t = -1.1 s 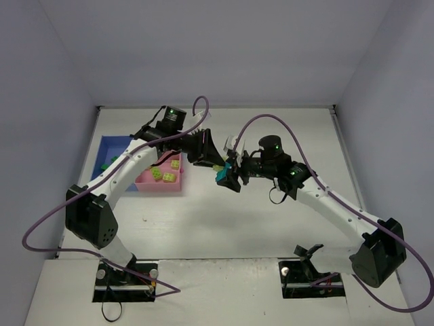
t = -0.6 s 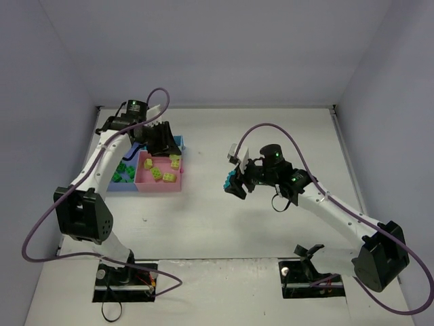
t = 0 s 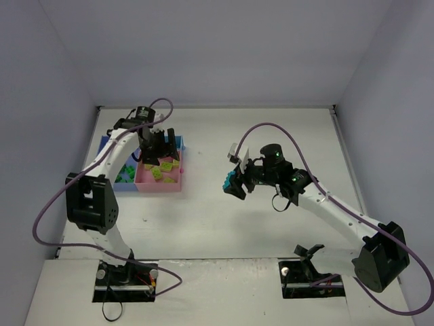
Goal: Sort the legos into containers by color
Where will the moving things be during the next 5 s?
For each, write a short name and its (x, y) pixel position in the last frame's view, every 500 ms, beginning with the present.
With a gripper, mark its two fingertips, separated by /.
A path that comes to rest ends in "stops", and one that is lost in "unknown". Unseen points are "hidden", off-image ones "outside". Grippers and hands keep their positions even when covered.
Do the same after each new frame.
turquoise lego brick: (229, 180) (226, 173) (219, 173) (212, 174) (180, 154) (169, 145) stops
robot's left gripper: (161, 164)/(179, 160) (206, 167)/(222, 166) (218, 174)/(231, 173) (220, 173)/(226, 173) (179, 146)/(185, 150) (162, 134)/(166, 140) (160, 133)/(167, 143) (154, 121)/(169, 131) (114, 148)/(142, 148) (87, 185)/(116, 178) (81, 201)/(109, 193)
robot's right gripper: (225, 189)/(231, 174) (220, 182)/(225, 166) (218, 183)/(223, 166) (219, 183)/(226, 164) (231, 181)/(247, 163) (230, 185)/(246, 168) (230, 187)/(245, 170) (234, 175)/(255, 160) (268, 148)/(298, 146) (286, 153)/(318, 154) (286, 156)/(318, 158)

